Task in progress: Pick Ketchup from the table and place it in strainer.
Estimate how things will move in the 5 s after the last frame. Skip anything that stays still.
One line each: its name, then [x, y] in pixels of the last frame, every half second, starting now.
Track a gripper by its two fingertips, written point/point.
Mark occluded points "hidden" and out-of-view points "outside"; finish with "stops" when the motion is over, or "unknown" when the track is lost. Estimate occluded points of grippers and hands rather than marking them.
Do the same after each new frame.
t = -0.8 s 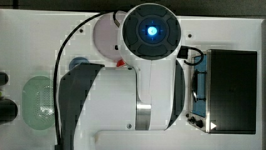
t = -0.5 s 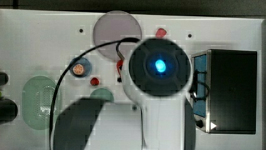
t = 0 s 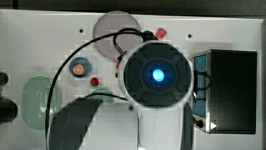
red ketchup bottle: [125, 72] [125, 72] [125, 72] hidden [128, 72] [129, 71] [129, 71] hidden hidden [91, 74] [57, 89]
gripper: [150, 88]/[130, 66] [143, 79]/[123, 68] [142, 75]/[121, 72] [136, 74]/[118, 75] [136, 84]/[119, 87] [137, 82]/[121, 84] [134, 81]/[122, 83] [134, 83]/[121, 86] [125, 79]/[109, 81] [86, 89]/[69, 90] [45, 104]/[29, 104]

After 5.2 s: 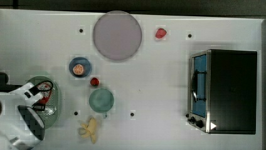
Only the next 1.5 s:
gripper: [40, 106]/[24, 105] [49, 104]/[29, 102] [57, 104]/[38, 99] [85, 91]/[64, 78]

